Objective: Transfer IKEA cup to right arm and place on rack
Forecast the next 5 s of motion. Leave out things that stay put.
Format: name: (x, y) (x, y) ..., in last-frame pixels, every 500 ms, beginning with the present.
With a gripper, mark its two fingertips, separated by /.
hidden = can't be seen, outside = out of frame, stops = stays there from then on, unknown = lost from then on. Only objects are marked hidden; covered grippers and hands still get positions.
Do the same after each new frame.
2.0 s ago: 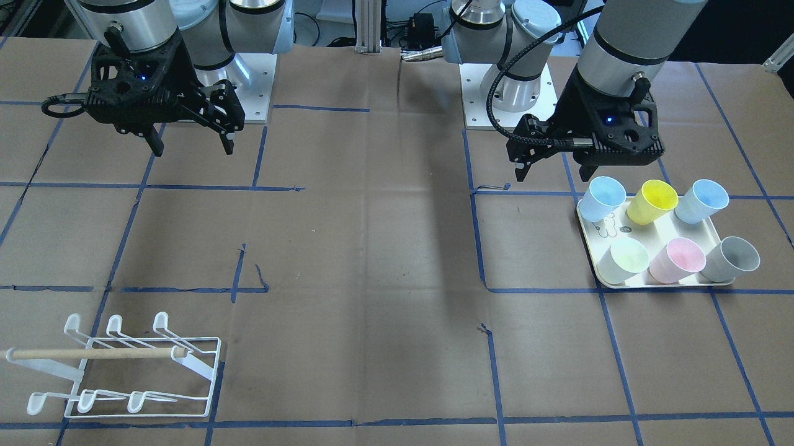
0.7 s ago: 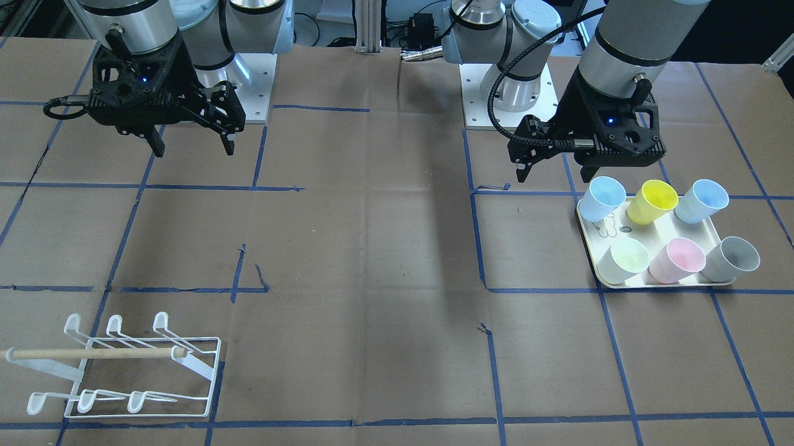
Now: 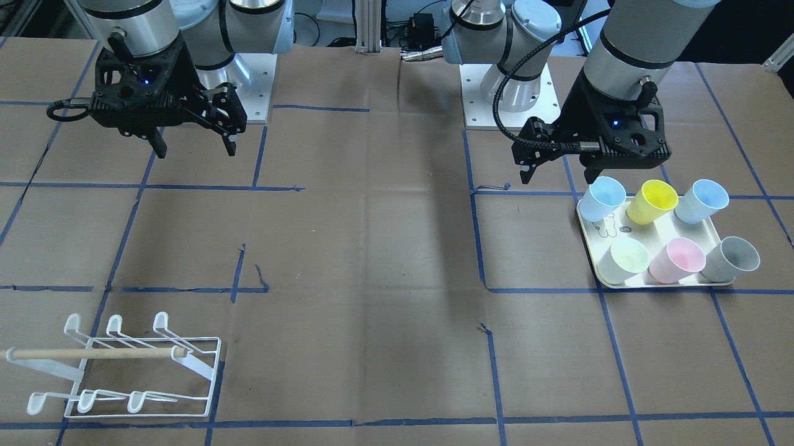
white cup: (624, 259) (624, 259) (624, 259) (624, 259) (624, 259) (624, 259) (624, 259) (625, 260) (626, 261) (652, 252) (680, 244)
robot's left gripper: (585, 180)/(527, 180) (622, 188)/(565, 186) (679, 193)/(625, 188) (683, 206)/(634, 203) (663, 223)/(618, 222) (641, 237)/(598, 237) (632, 253)/(591, 253) (635, 253)/(595, 253) (615, 255)/(609, 255) (630, 250)/(629, 250) (670, 230)/(668, 230)
robot's right gripper: (231, 152)/(168, 154) (232, 154)/(169, 156) (240, 163)/(177, 167) (258, 194)/(200, 198) (285, 211)/(246, 214) (296, 196)/(283, 205) (307, 175)/(304, 191) (303, 170)/(305, 198) (300, 167)/(306, 197) (296, 168)/(303, 198) (274, 183)/(284, 210)

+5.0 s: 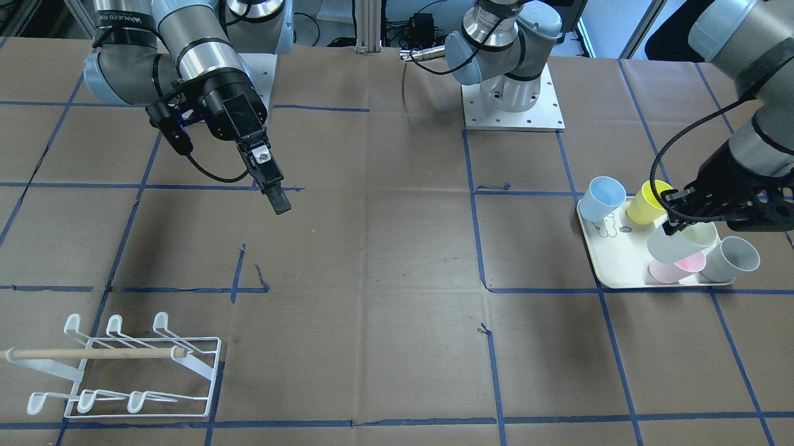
white cup: (682, 242) (653, 269) (623, 297) (593, 325) (536, 303) (474, 274) (434, 255) (408, 243) (382, 232) (367, 225) (364, 223)
robot's left gripper: (667, 231)/(666, 231) (675, 246)/(673, 246) (655, 284)/(653, 284) (588, 297)/(587, 296) (534, 278)/(532, 276) (465, 245)/(463, 243) (420, 222)/(419, 221) (384, 205)/(384, 203) (375, 199)/(374, 198) (369, 199)/(369, 197) (366, 197)/(365, 195)
robot's right gripper: (276, 182)/(285, 209) (267, 193)/(277, 216) (270, 195)/(279, 217) (271, 196)/(280, 217) (271, 197)/(280, 218) (271, 198)/(280, 219) (271, 200)/(280, 220) (278, 211)/(287, 223) (299, 213)/(311, 217) (312, 215)/(322, 216) (327, 214)/(334, 215)

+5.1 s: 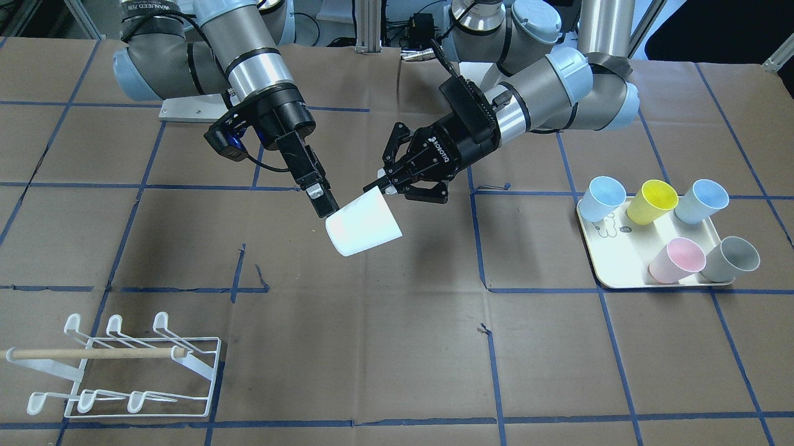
white cup: (363, 223) (363, 223) (363, 223) (364, 223) (364, 223) (365, 223) (365, 223) (350, 230) (306, 250) (239, 280) (172, 312)
robot's left gripper: (366, 197)/(365, 195) (366, 196)/(365, 195) (366, 196)/(365, 195) (366, 196)/(365, 195) (366, 196)/(365, 195) (366, 195)/(365, 194) (374, 205)/(359, 181) (406, 219)/(372, 167) (480, 246)/(435, 196) (545, 273)/(491, 235) (588, 282)/(527, 264)
robot's right gripper: (327, 215)/(335, 215) (333, 226)/(339, 224) (343, 233)/(347, 230) (347, 235)/(350, 231) (349, 238)/(352, 234) (352, 240)/(353, 236) (352, 240)/(354, 237) (345, 244)/(347, 241) (285, 269)/(285, 268) (229, 288)/(210, 292) (176, 326)/(137, 327)

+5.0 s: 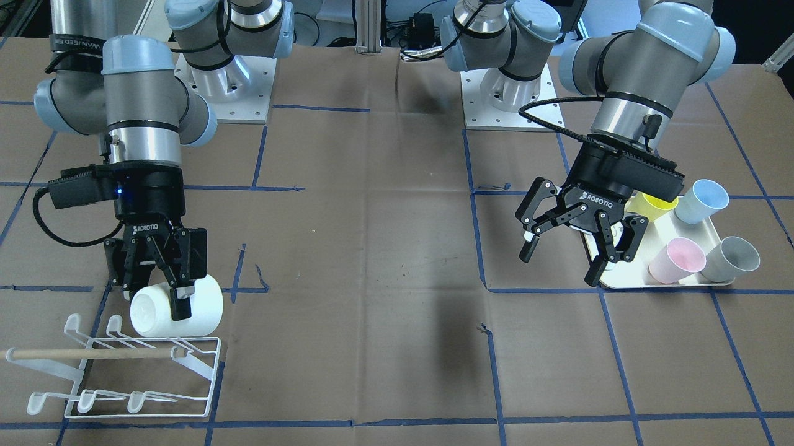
white cup: (176, 307) (122, 372) (97, 411) (105, 417) (124, 414) (142, 410) stops
robot's left gripper: (587, 283)/(526, 263) (582, 227)/(521, 218) (576, 160)/(519, 156) (592, 158)/(539, 156) (640, 158)/(592, 156) (639, 156)/(594, 153) (628, 169)/(586, 166) (618, 180)/(577, 179) (610, 191)/(571, 190) (606, 194)/(572, 193) (592, 195)/(583, 195)
robot's right gripper: (178, 323)/(140, 324) (137, 381)/(84, 383) (107, 431)/(51, 432) (120, 436)/(67, 437) (140, 418)/(91, 419) (153, 408)/(88, 409) (137, 403)/(66, 405) (114, 349)/(37, 351) (146, 266)/(102, 276) (204, 219)/(192, 238) (216, 196)/(227, 221)

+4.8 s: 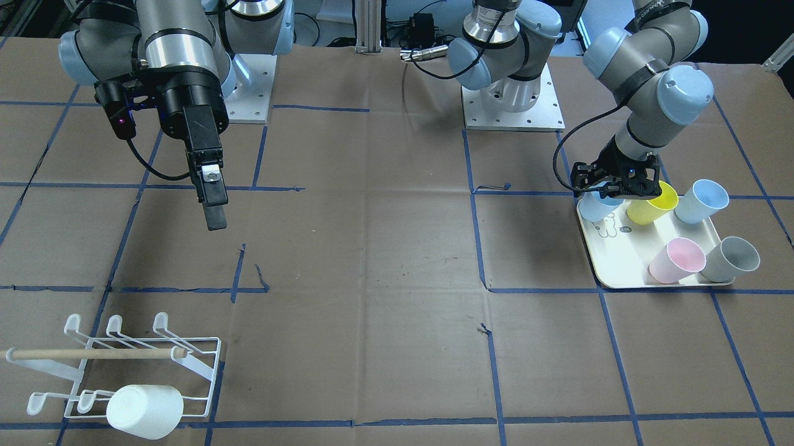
light blue cup: (602, 199) (636, 189) (670, 179) (692, 181) (654, 239) (616, 297) (561, 299) (494, 266) (426, 233) (384, 215) (369, 214)
robot's left gripper: (599, 194)/(576, 194) (596, 197)/(594, 196) (635, 181)/(634, 181) (688, 163)/(687, 163) (676, 234)/(674, 233) (623, 278)/(621, 277) (541, 283)/(540, 281) (450, 244)/(449, 243) (415, 208)/(414, 207) (382, 190)/(381, 189) (369, 194)/(368, 193)
robot's right gripper: (217, 201)/(224, 225) (208, 180)/(222, 211) (195, 168)/(212, 205) (196, 161)/(212, 201) (199, 169)/(215, 207) (198, 138)/(214, 184) (206, 162)/(220, 200) (214, 201)/(227, 228) (214, 215)/(227, 237) (230, 230)/(241, 245) (266, 240)/(270, 243)

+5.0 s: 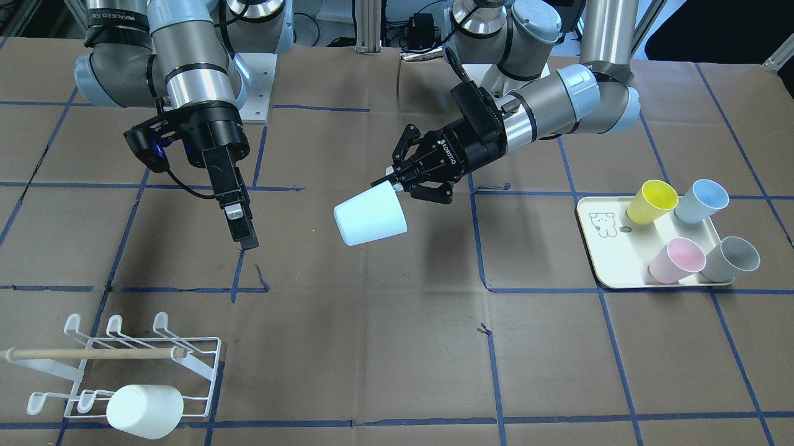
robot's left gripper: (369, 194)/(368, 193) (368, 194)/(367, 193) (367, 194)/(367, 192) (367, 194)/(367, 192) (367, 193)/(367, 192) (368, 193)/(367, 192) (367, 193)/(367, 191) (368, 192)/(367, 191) (368, 192)/(367, 190) (377, 203)/(362, 175) (408, 214)/(378, 163)
robot's right gripper: (264, 240)/(268, 244) (285, 229)/(291, 228) (313, 215)/(315, 216) (334, 207)/(332, 209) (344, 208)/(341, 210) (349, 224)/(345, 224) (351, 230)/(346, 229) (352, 232)/(347, 231) (353, 235)/(349, 235) (354, 235)/(349, 234) (349, 238)/(343, 238)

